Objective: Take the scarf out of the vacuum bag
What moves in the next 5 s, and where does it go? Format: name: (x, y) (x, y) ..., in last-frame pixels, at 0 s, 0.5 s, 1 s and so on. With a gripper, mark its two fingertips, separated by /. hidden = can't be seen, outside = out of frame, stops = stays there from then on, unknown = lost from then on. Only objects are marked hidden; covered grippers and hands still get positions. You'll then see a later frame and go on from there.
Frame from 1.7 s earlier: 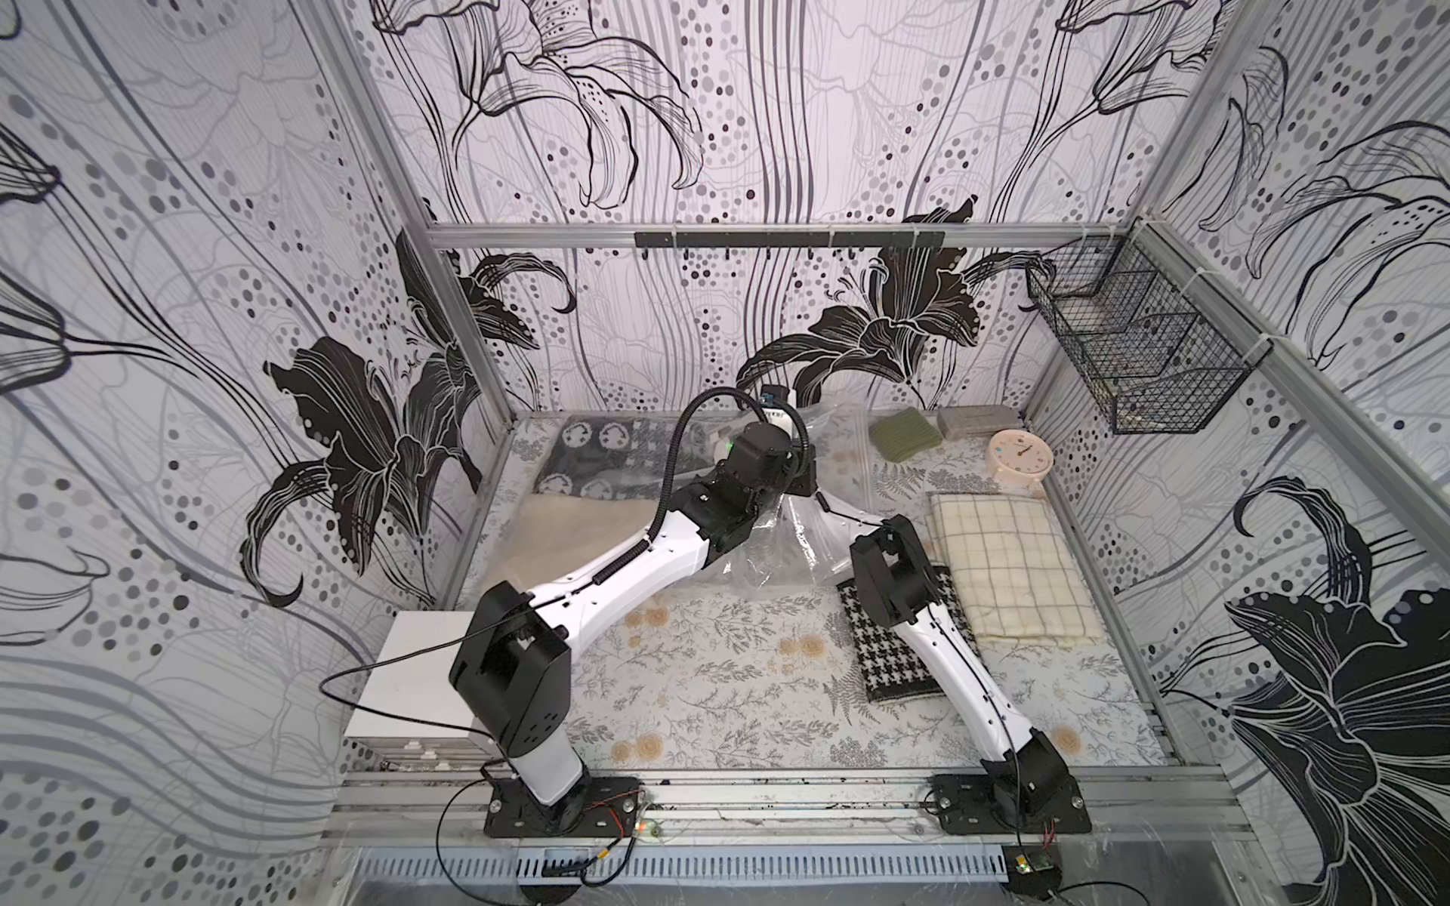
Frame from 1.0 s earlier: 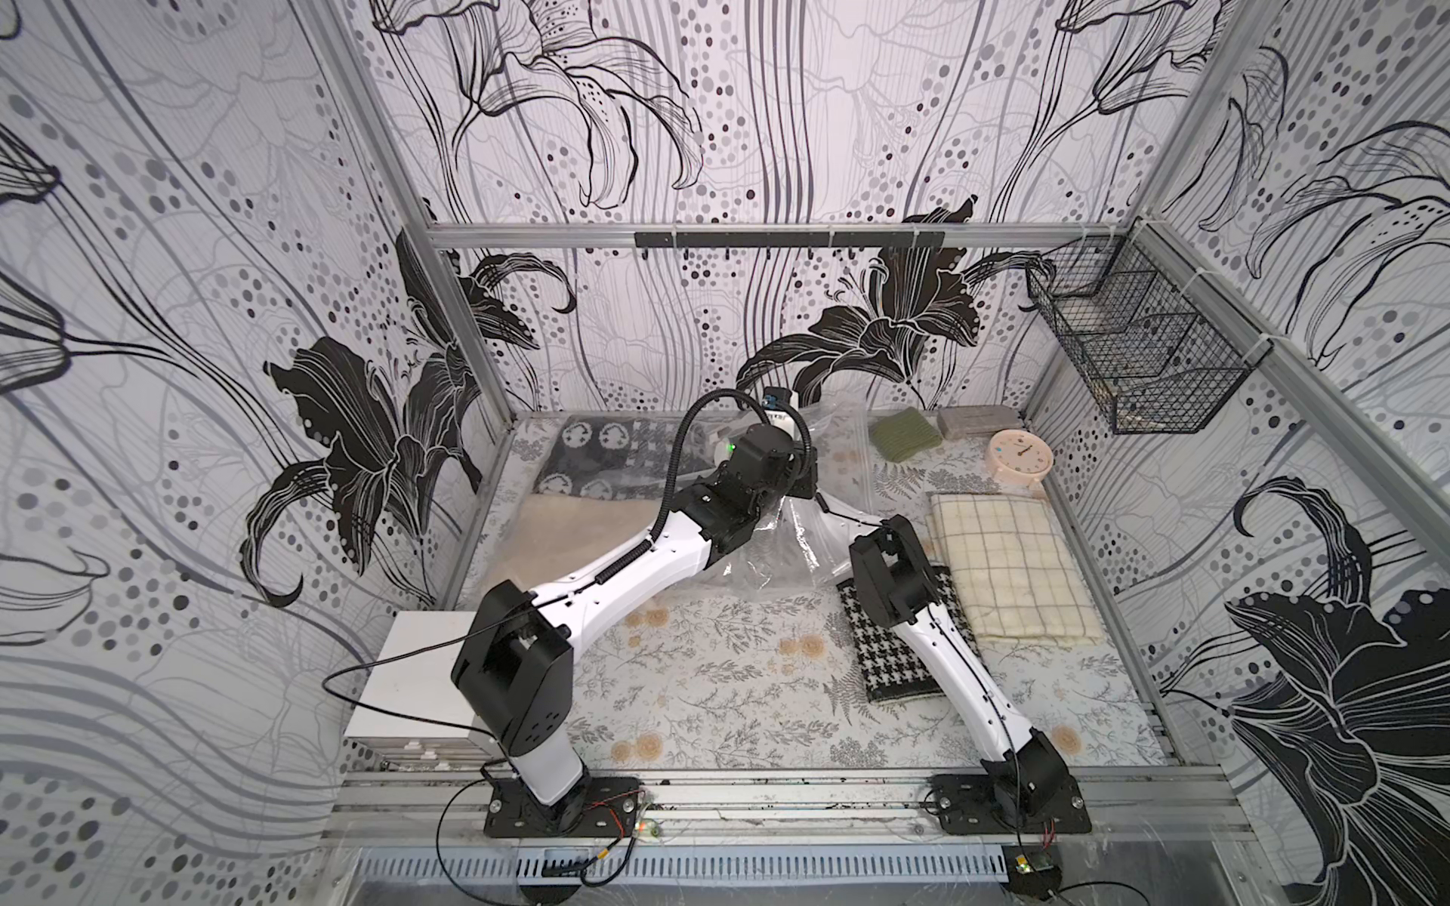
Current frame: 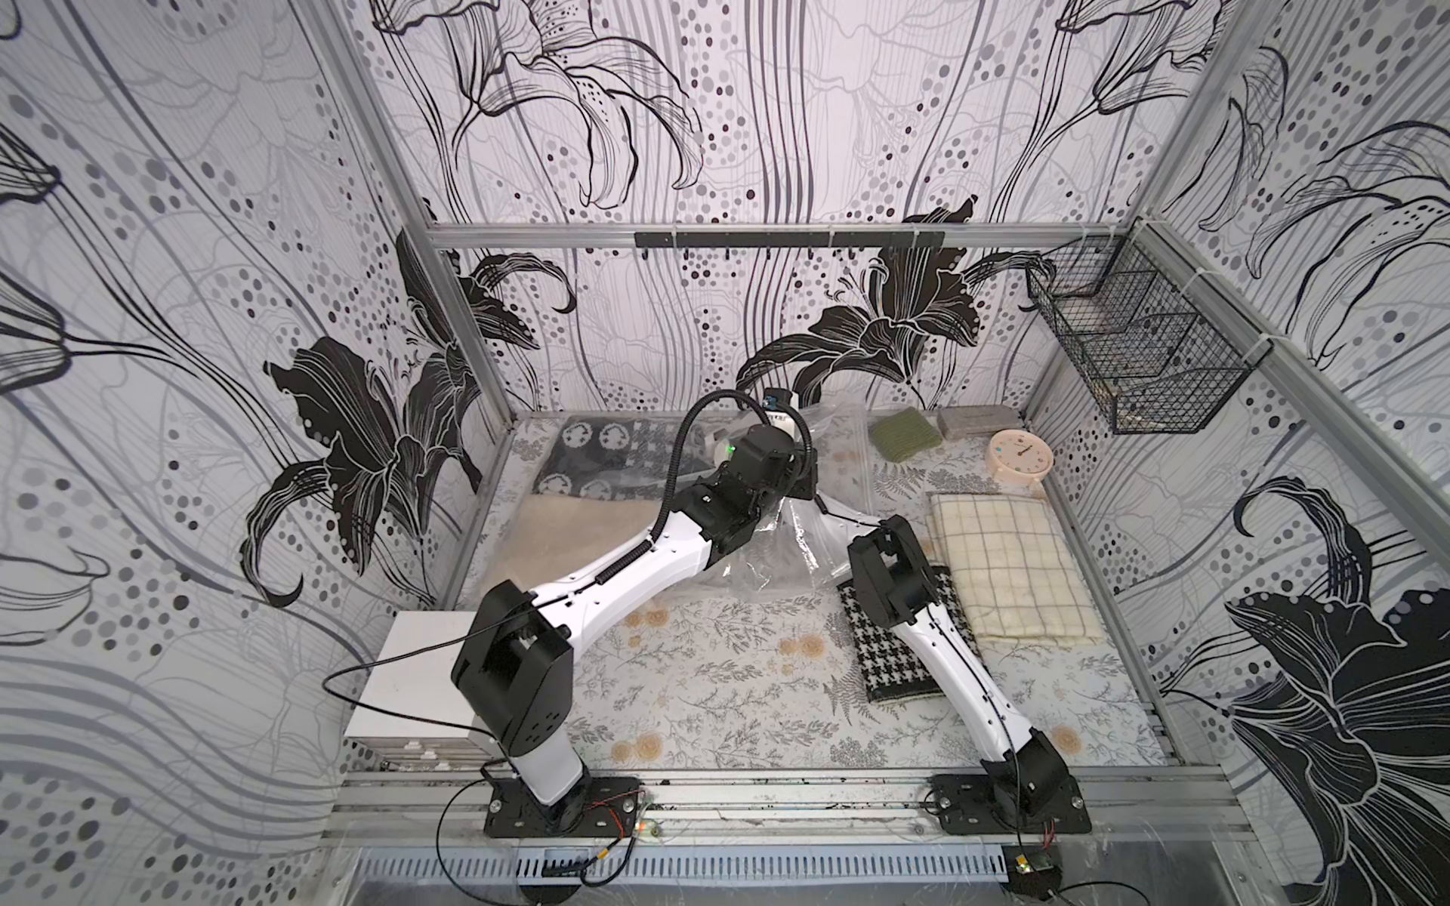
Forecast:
black and white smiley and houndstooth scarf: (628, 458) (629, 459) (630, 460) (639, 464) (647, 469) (657, 473) (668, 477) (677, 480) (678, 480) stops
clear plastic vacuum bag: (680, 501) (681, 502) (682, 503) (689, 505) (694, 507) (701, 508) (708, 510) (714, 512) stops
folded beige cloth: (578, 546) (579, 547) (580, 548) (587, 553) (594, 555) (601, 559) (610, 563) (616, 566) stops
right gripper: (700, 476)/(702, 480) (702, 477)/(705, 481) (705, 478)/(707, 482) (714, 480)/(716, 485) (722, 482)/(724, 486) (732, 483)/(734, 488) (743, 485)/(745, 490) (752, 487)/(754, 492) (753, 487)/(755, 492) (757, 487)/(759, 492) (765, 487)/(768, 492)

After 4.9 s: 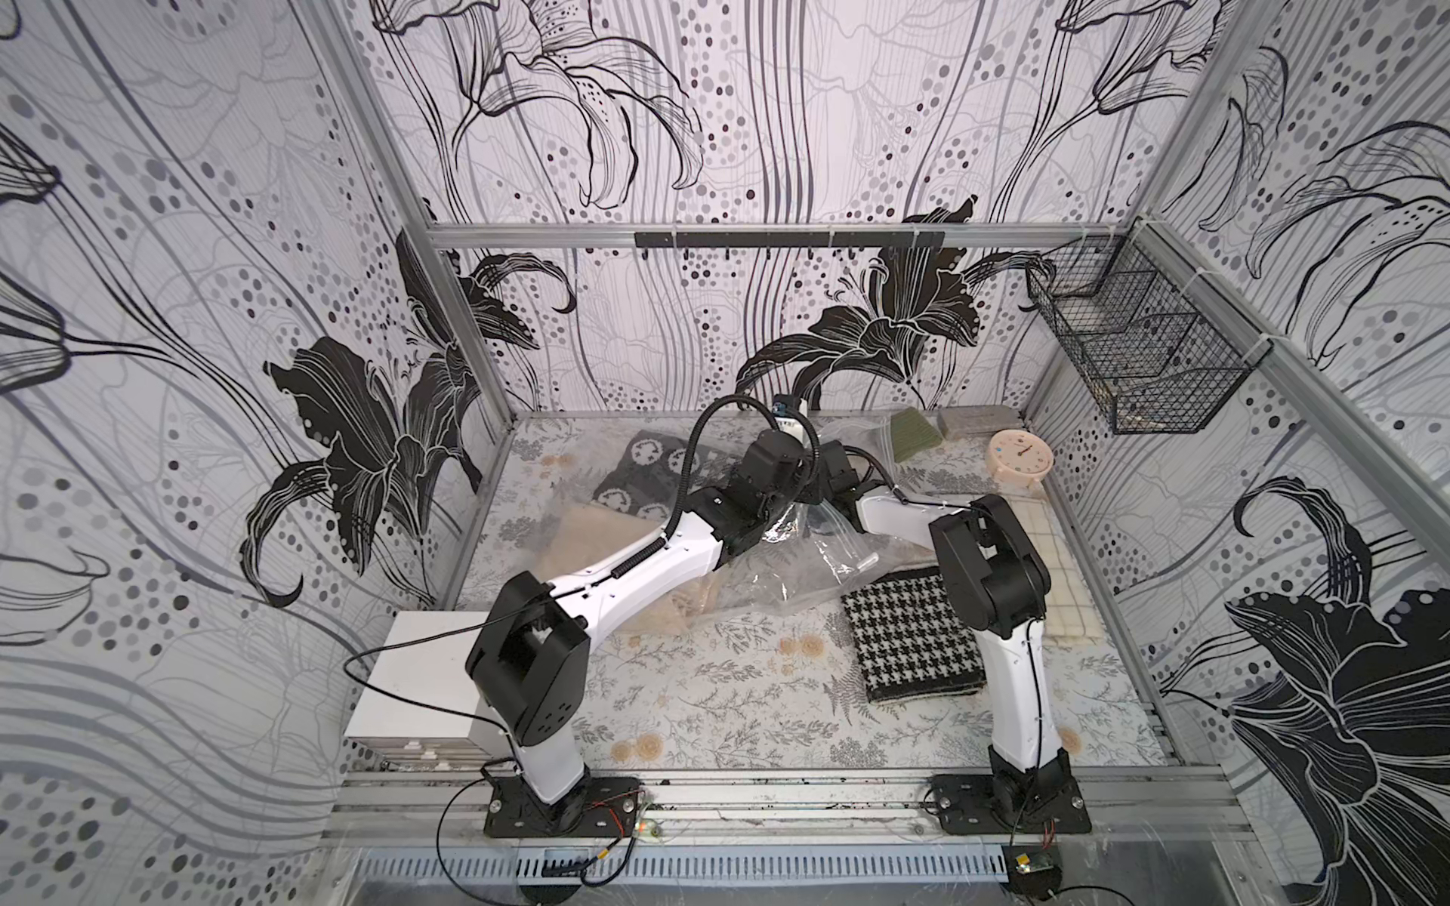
black and white smiley and houndstooth scarf: (689, 482) (689, 484) (689, 486) (692, 488) (706, 492) (717, 496) (724, 499) (731, 500) (728, 499) (720, 498) (733, 502)
left gripper: (795, 471)/(802, 471) (782, 470)/(789, 470) (769, 469)/(776, 469) (760, 470)/(766, 470) (762, 476)/(769, 476) (765, 479)/(772, 479) stops
right gripper: (766, 487)/(768, 492) (764, 487)/(766, 492) (763, 487)/(765, 492) (764, 487)/(766, 492) (778, 489)/(781, 493) (789, 491)/(792, 495) stops

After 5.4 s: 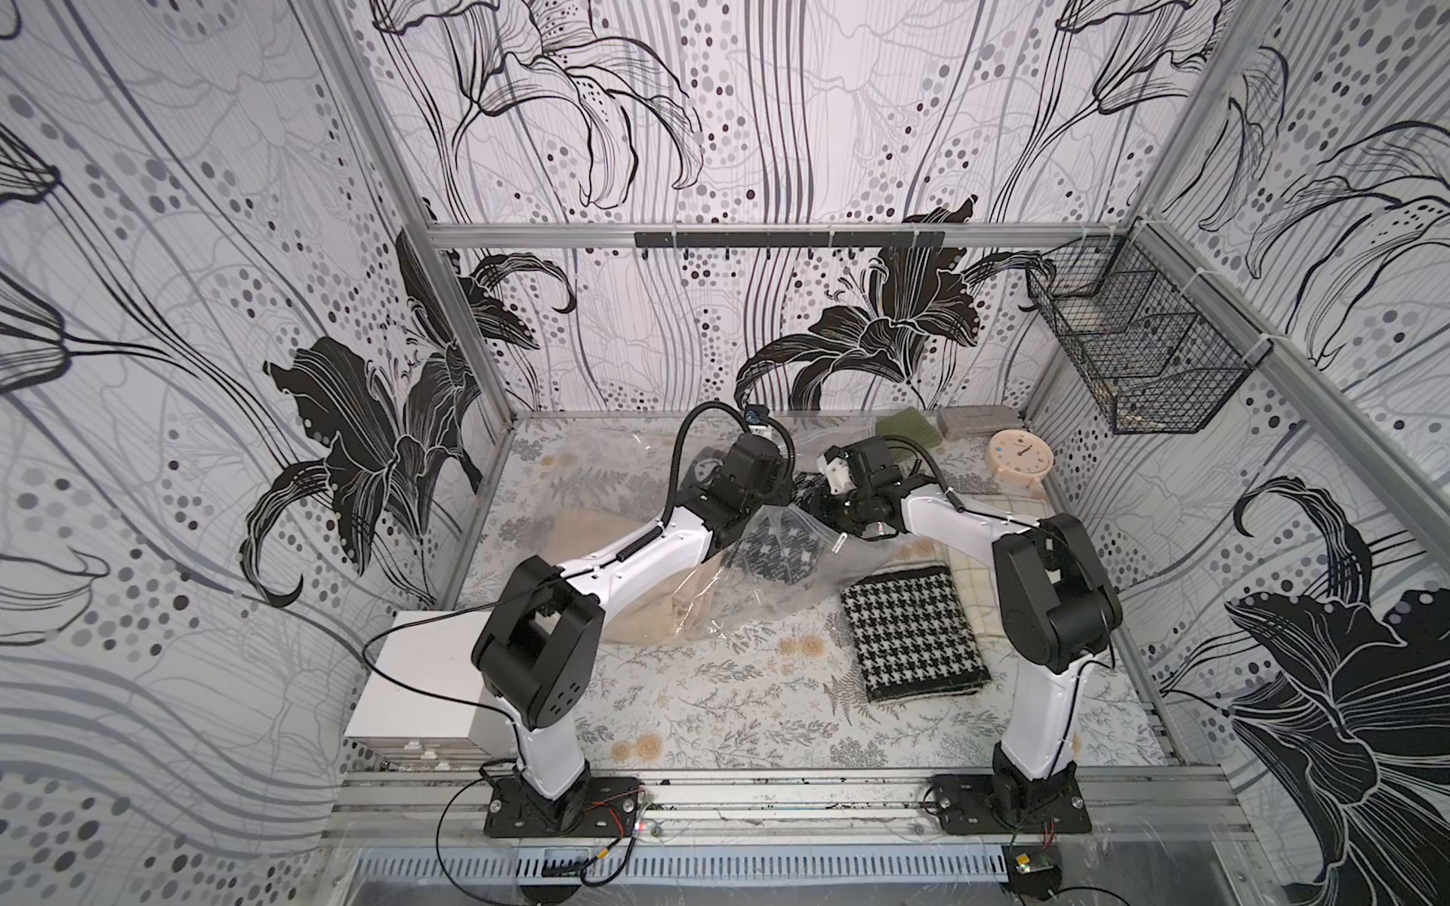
clear plastic vacuum bag: (725, 521) (715, 520) (677, 518) stops
folded beige cloth: (634, 575) (629, 575) (595, 575) stops
left gripper: (768, 487)/(775, 487) (753, 487)/(759, 487) (718, 488)/(725, 488) (717, 485)/(723, 485) (719, 489)/(726, 489) stops
right gripper: (797, 494)/(800, 498) (795, 497)/(797, 501) (763, 498)/(766, 502) (758, 487)/(760, 491) (774, 485)/(776, 490) (786, 482)/(788, 486) (792, 474)/(794, 478) (797, 470)/(800, 475) (803, 473)/(806, 478) (811, 473)/(813, 477) (820, 469)/(822, 473)

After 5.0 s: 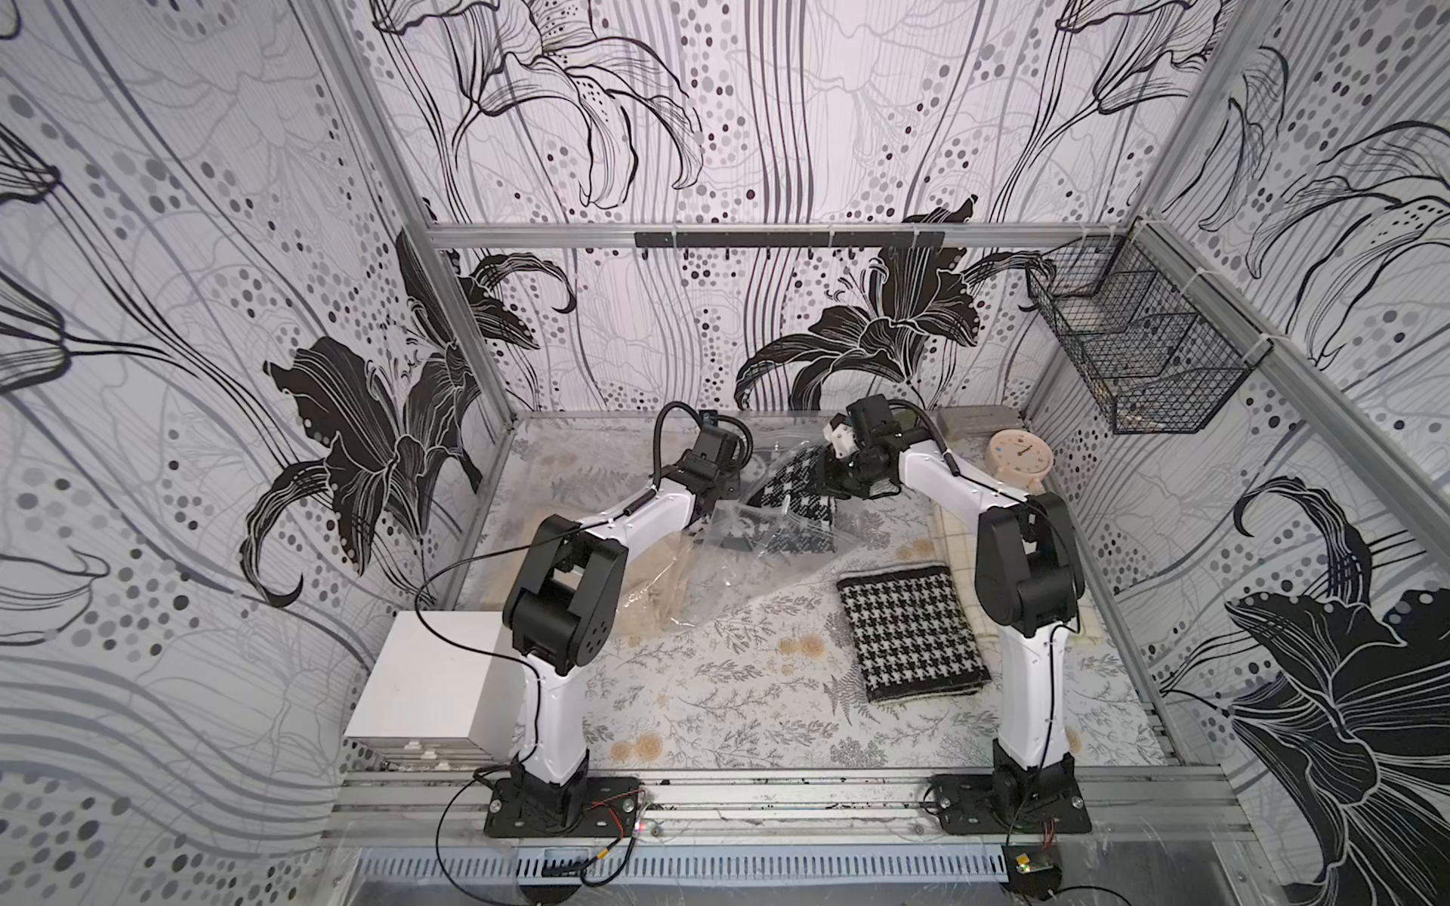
black and white smiley and houndstooth scarf: (768, 496) (773, 492) (793, 487) (802, 485) (809, 487) (812, 489) (805, 490) (786, 494) stops
clear plastic vacuum bag: (680, 514) (680, 514) (682, 514) (682, 514) (680, 512) (677, 509) (671, 507) (659, 503) stops
folded beige cloth: (598, 575) (598, 575) (600, 575) (600, 575) (599, 574) (597, 572) (587, 567) (566, 562) stops
left gripper: (718, 501)/(725, 501) (718, 501)/(725, 501) (718, 501)/(725, 501) (718, 501)/(725, 501) (718, 490)/(725, 490) (717, 478)/(724, 478) (715, 470)/(722, 470) (721, 467)/(727, 467) (739, 462)/(745, 462) stops
right gripper: (820, 469)/(822, 473) (822, 460)/(825, 464) (850, 444)/(852, 448) (861, 440)/(863, 445) (869, 450)/(871, 454) (874, 460)/(876, 464) (872, 462)/(878, 471) (872, 471)/(897, 503) (863, 471)/(877, 505) (852, 467)/(866, 498) (854, 466)/(864, 488)

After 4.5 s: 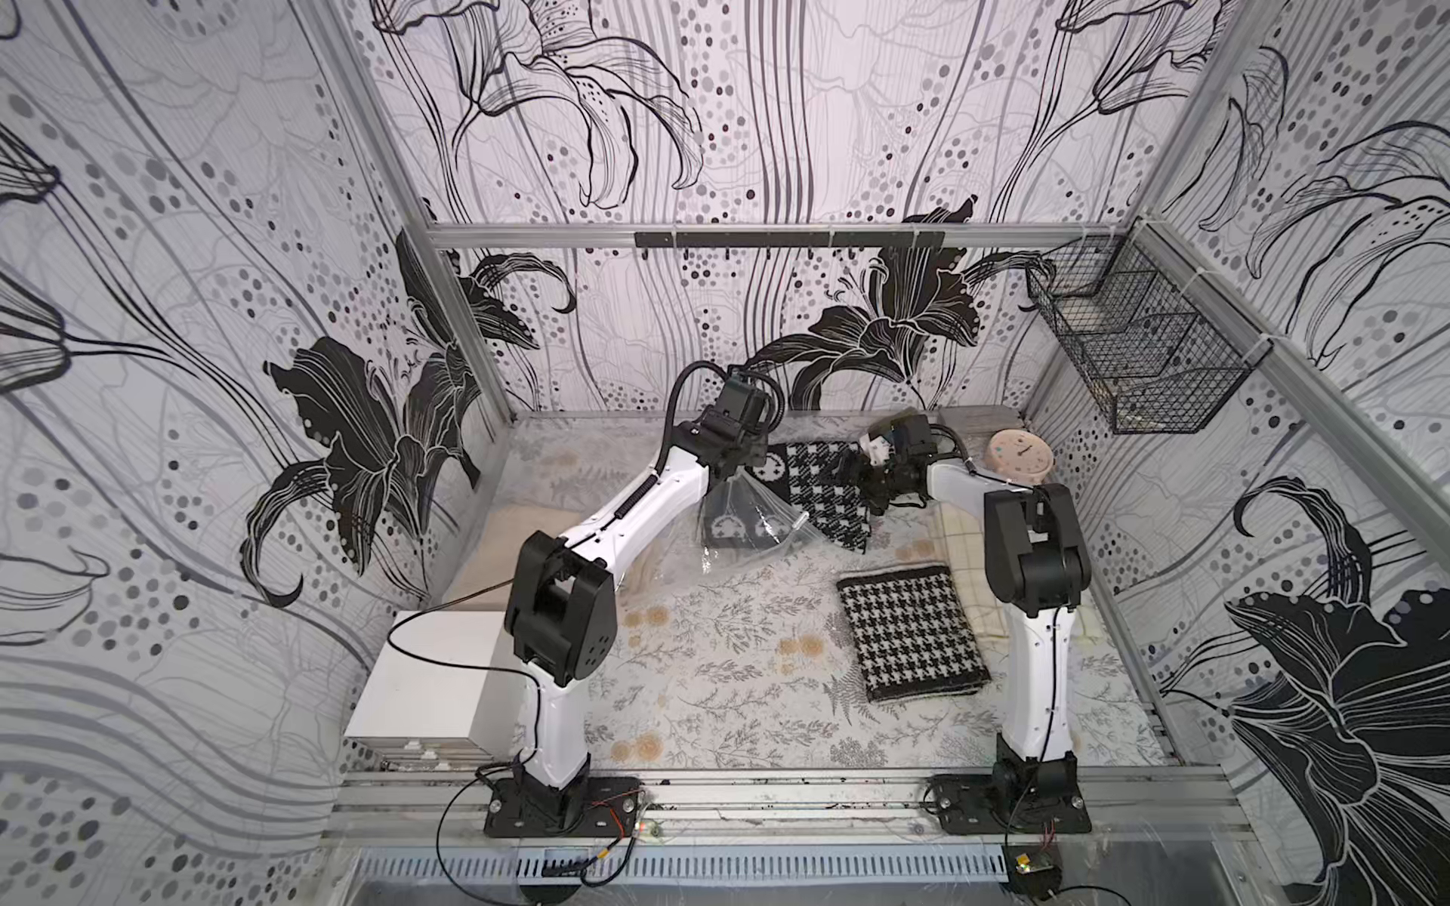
black and white smiley and houndstooth scarf: (786, 494) (789, 493) (791, 492) (808, 485) (845, 469) (865, 470) (884, 471) (908, 478) (909, 480) (880, 495) (841, 521)
left gripper: (743, 462)/(750, 462) (744, 465)/(751, 465) (745, 467)/(752, 467) (745, 469)/(752, 469) (745, 469)/(752, 469) (743, 461)/(750, 461) (741, 452)/(748, 452) (752, 460)/(759, 460) (742, 433)/(749, 433) (723, 405)/(729, 405) (723, 406)/(730, 406)
right gripper: (852, 467)/(866, 498) (854, 466)/(864, 488) (855, 465)/(862, 477) (864, 453)/(869, 459) (884, 424)/(888, 430) (893, 423)/(897, 429) (902, 421)/(907, 428) (908, 425)/(912, 432) (907, 426)/(911, 433) (886, 441)/(891, 448) (859, 464)/(863, 471)

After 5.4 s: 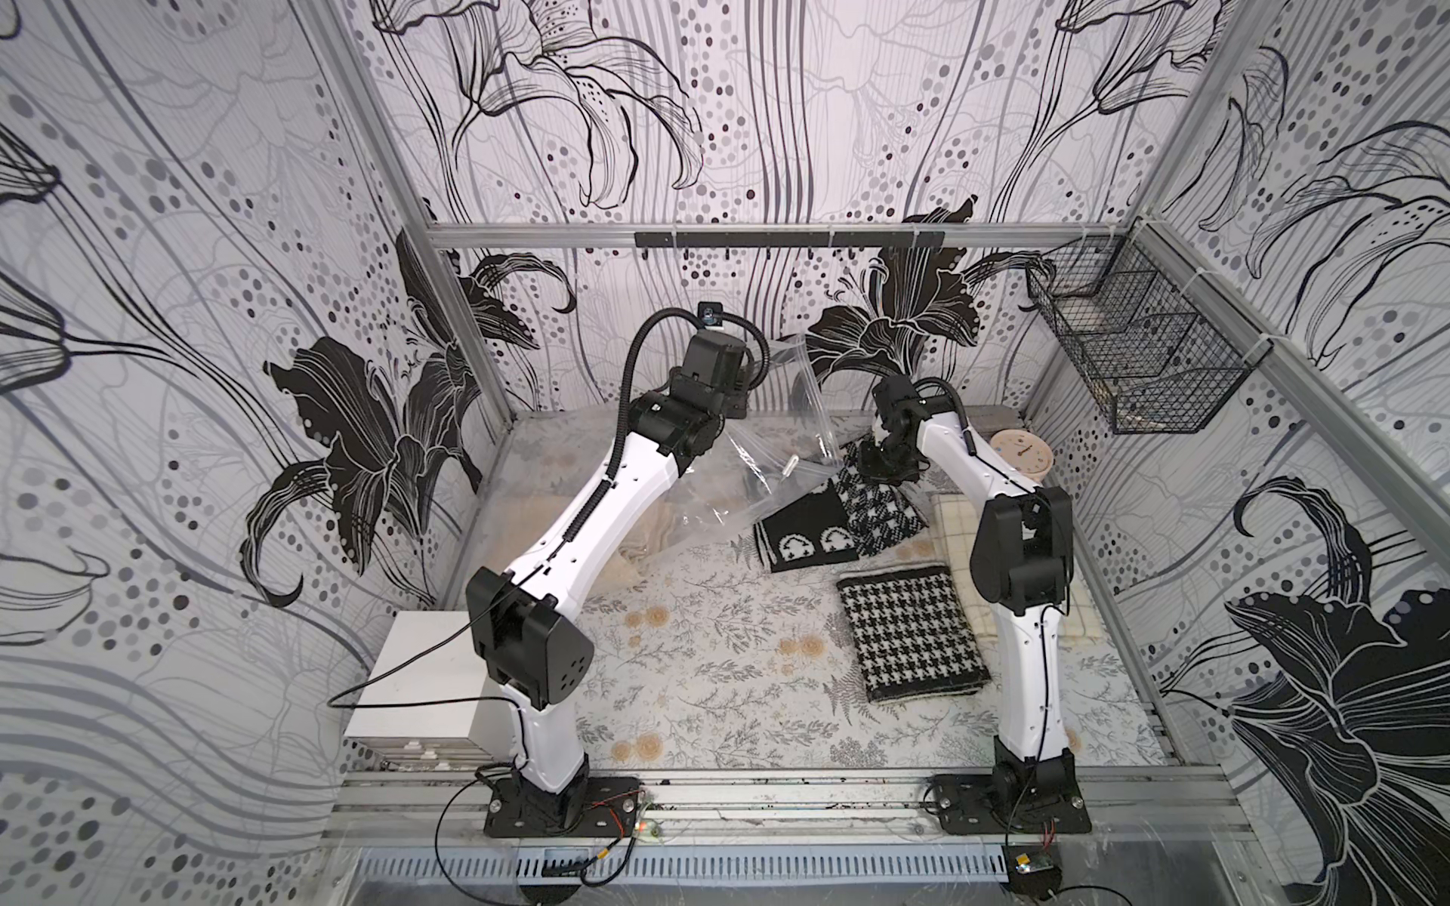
clear plastic vacuum bag: (655, 473) (655, 475) (655, 476) (655, 476) (655, 476) (656, 476) (660, 479) (665, 490) (675, 494) stops
left gripper: (725, 408)/(732, 408) (727, 409)/(733, 409) (727, 410)/(734, 410) (727, 410)/(734, 410) (727, 410)/(734, 410) (729, 411)/(736, 411) (732, 418)/(739, 418) (742, 435)/(748, 435) (752, 442)/(759, 442) (754, 448)/(761, 448) (754, 462)/(761, 462)
right gripper: (861, 462)/(866, 469) (858, 474)/(862, 481) (852, 479)/(857, 487) (847, 482)/(851, 491) (852, 484)/(857, 492) (870, 483)/(875, 490) (880, 472)/(892, 484) (854, 422)/(876, 447) (779, 473)/(788, 487) (750, 469)/(757, 482) (714, 480)/(721, 494)

